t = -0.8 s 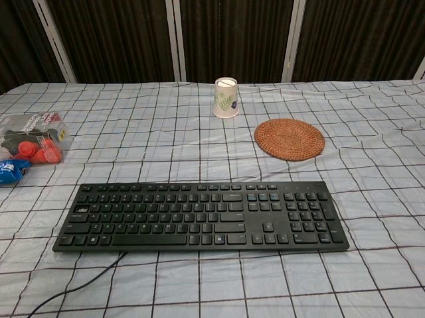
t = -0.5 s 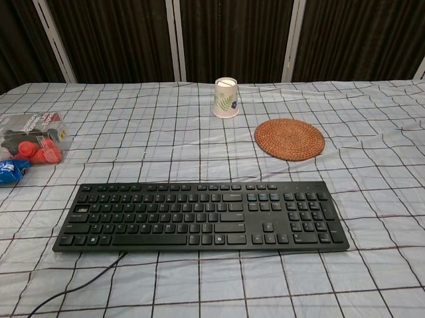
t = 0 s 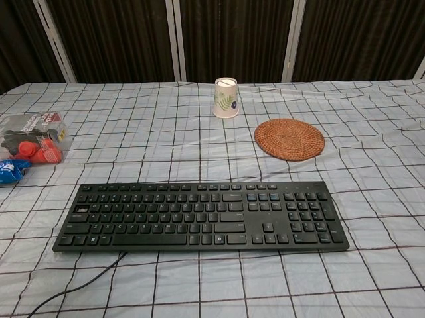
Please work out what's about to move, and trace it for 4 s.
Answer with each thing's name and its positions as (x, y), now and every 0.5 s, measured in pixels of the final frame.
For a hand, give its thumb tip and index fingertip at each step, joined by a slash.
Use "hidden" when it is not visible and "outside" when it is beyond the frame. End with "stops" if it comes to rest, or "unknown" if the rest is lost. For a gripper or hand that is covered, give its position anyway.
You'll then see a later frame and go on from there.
five-fingered robot hand: outside outside (424, 235)/(367, 196) (381, 231)/(341, 221) (374, 238)/(335, 228) (370, 244)/(332, 233) (368, 248)/(331, 236) (383, 219)/(343, 196) (406, 176)/(363, 135)

